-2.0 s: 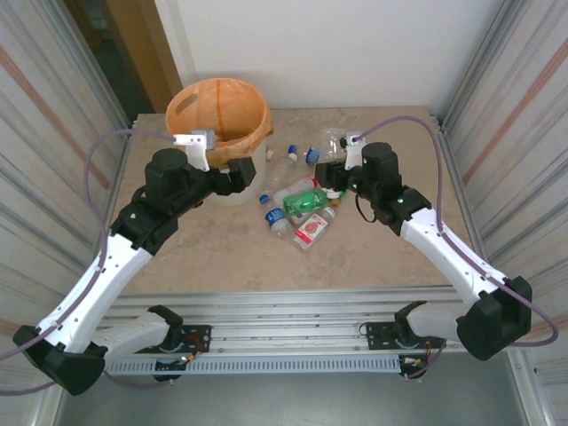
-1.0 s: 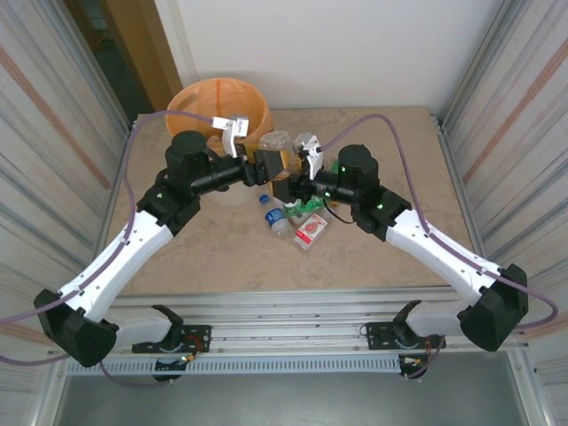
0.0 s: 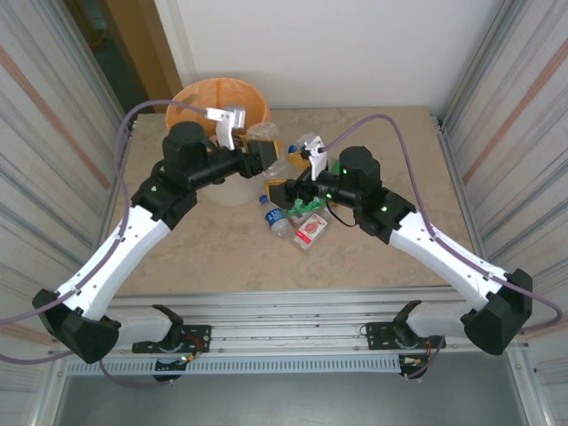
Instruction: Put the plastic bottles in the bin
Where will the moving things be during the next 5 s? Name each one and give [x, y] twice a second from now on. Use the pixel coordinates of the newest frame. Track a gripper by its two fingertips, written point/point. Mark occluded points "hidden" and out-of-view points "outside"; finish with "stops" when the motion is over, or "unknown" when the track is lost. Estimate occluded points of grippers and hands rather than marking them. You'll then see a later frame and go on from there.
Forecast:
clear plastic bottle: [268, 152] [233, 99] [222, 91] [229, 110] [236, 130] [237, 131] hidden hidden [238, 131] stops
robot's left gripper: [265, 141]/[279, 145] [226, 83]/[246, 87] [213, 72]/[234, 76] [218, 95]/[237, 99] [208, 100]/[238, 106] [207, 97]/[243, 102] [234, 111]/[270, 124] [271, 144]/[301, 165] [296, 187]/[315, 211] [299, 190]/[315, 213] [298, 193]/[312, 214]
robot's right gripper: [267, 182]/[288, 160] [304, 176]/[335, 165] [337, 177]/[372, 181] [349, 184]/[382, 194] [344, 190]/[376, 200] [344, 191]/[374, 202] [353, 187]/[383, 201] [364, 191]/[394, 206] [373, 194]/[402, 211] stops

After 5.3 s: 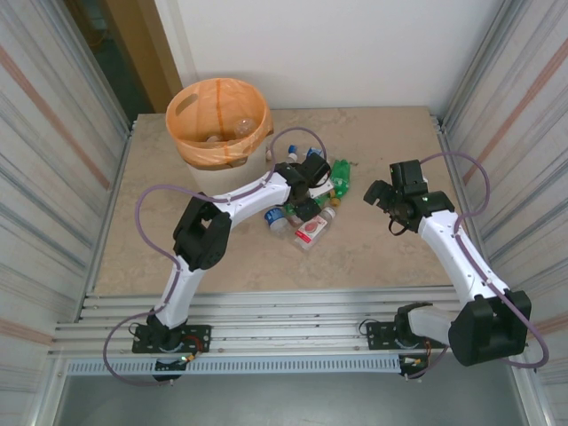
green plastic bottle: [308, 201] [308, 201] [312, 171] [266, 127] [229, 92] [228, 94] [228, 104] [222, 125] [211, 130] [207, 130] [206, 130]
robot's left gripper: [297, 194]/[309, 212] [299, 196]/[308, 209] [302, 169]/[314, 184] [257, 120]/[276, 131] [211, 101]/[232, 106] [211, 102]/[231, 106] [216, 111]/[235, 114] [211, 113]/[238, 116] [203, 111]/[238, 114] [208, 127]/[245, 131] [208, 142]/[243, 144]
robot's right gripper: [375, 196]/[403, 213] [375, 195]/[403, 213] [375, 197]/[403, 214] [374, 194]/[401, 212] [370, 194]/[398, 211] [368, 196]/[396, 212] [363, 193]/[391, 208] [351, 187]/[379, 199] [340, 180]/[366, 188] [327, 175]/[354, 181] [329, 182]/[355, 186]

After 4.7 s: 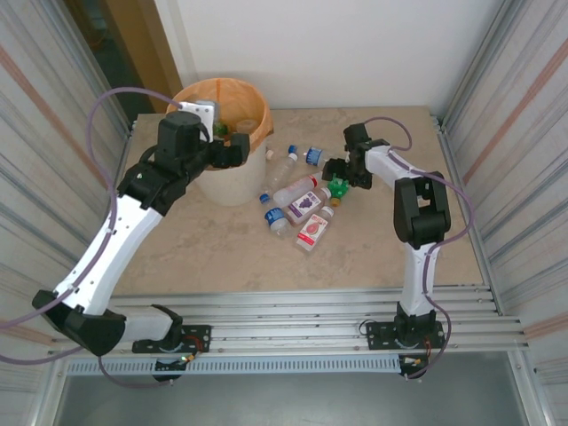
green plastic bottle: [339, 180] [339, 180] [344, 181] [348, 181] [351, 180] [337, 162] [319, 158] [304, 154] [291, 154] [285, 155] [261, 133]
robot's left gripper: [206, 134]/[243, 138] [208, 147]/[243, 147] [208, 148]/[243, 148] [209, 148]/[243, 148] [209, 148]/[244, 148] [212, 148]/[245, 148] [220, 146]/[251, 147] [241, 146]/[267, 148] [268, 142]/[292, 149] [281, 144]/[295, 148] [269, 133]/[278, 134]
robot's right gripper: [328, 178]/[355, 184] [329, 181]/[355, 186] [334, 185]/[356, 187] [338, 186]/[355, 187] [341, 188]/[358, 189] [329, 165]/[348, 164] [308, 163]/[327, 158] [291, 164]/[308, 154] [280, 166]/[296, 154] [273, 168]/[289, 156] [272, 169]/[296, 152]

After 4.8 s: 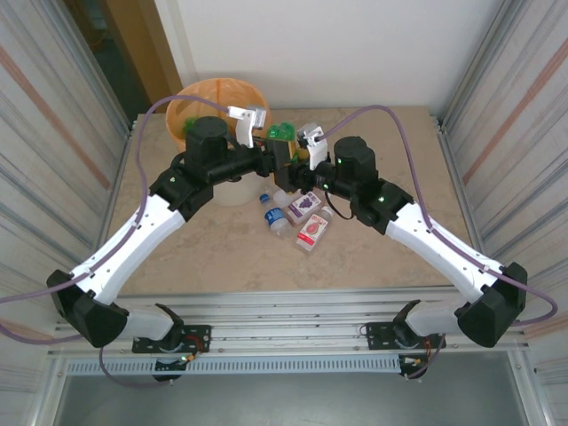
green plastic bottle: [283, 154] [227, 101] [202, 85] [205, 103] [207, 119] [211, 127] stops
robot's left gripper: [284, 143]/[292, 145] [225, 94]/[236, 95] [196, 76]/[209, 77] [193, 97]/[205, 97] [194, 112]/[209, 113] [188, 112]/[214, 114] [190, 115]/[221, 115] [199, 137]/[235, 139] [203, 149]/[237, 148] stops
robot's right gripper: [273, 166]/[289, 154] [286, 169]/[316, 153] [320, 170]/[354, 169] [331, 177]/[364, 181] [333, 181]/[365, 187] [332, 195]/[363, 204] [316, 216]/[346, 224] [302, 229]/[331, 236] [299, 230]/[327, 235] [305, 233]/[328, 237] [309, 234]/[328, 237]

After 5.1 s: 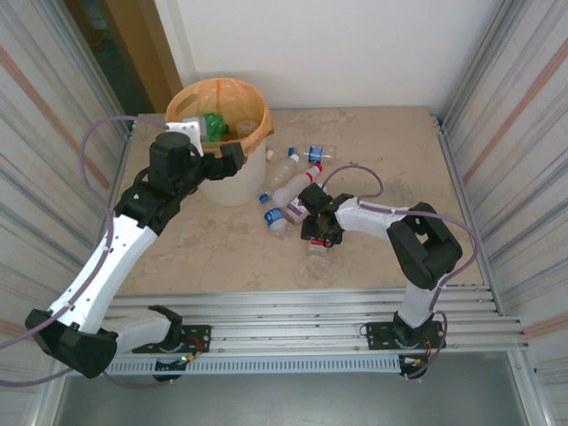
bottle with red and white label: [319, 230] [317, 214] [314, 198] [311, 182] [307, 180] [289, 165] [250, 132] [216, 103] [205, 94] [223, 105] [231, 109]
robot's left gripper: [204, 150]/[237, 147] [206, 151]/[238, 148] [256, 156]/[284, 161] [289, 156]/[309, 162] [300, 161]/[311, 164] [296, 158]/[306, 161] [251, 118]/[264, 121] [186, 75]/[202, 73] [188, 72]/[204, 70] [210, 84]/[223, 81] [216, 90]/[228, 85]
robot's right gripper: [309, 234]/[328, 236] [318, 218]/[338, 219] [309, 192]/[328, 186] [296, 195]/[312, 185] [290, 193]/[307, 182] [286, 195]/[312, 179] [300, 191]/[329, 177] [311, 188]/[343, 180] [314, 189]/[347, 184] [315, 191]/[348, 188] [317, 193]/[349, 190]

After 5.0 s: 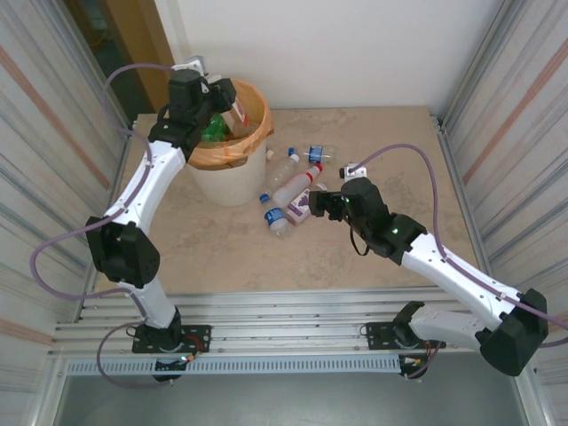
bottle with red and white label: [231, 109] [227, 120] [222, 130] [218, 141] hidden hidden [216, 143] stops
robot's left gripper: [216, 90]/[228, 85] [216, 92]/[228, 88] [209, 102]/[230, 95] [195, 105]/[223, 94] [198, 102]/[229, 95] [237, 131]/[272, 136] [247, 199]/[275, 201] [258, 216]/[283, 215] [260, 220]/[284, 218] [262, 224]/[283, 222] [263, 224]/[278, 223]
robot's right gripper: [317, 193]/[349, 190] [317, 193]/[349, 191] [316, 193]/[348, 191] [316, 191]/[348, 189] [316, 191]/[348, 189] [330, 188]/[363, 192] [346, 192]/[378, 201] [346, 192]/[377, 201] [343, 194]/[375, 203] stops

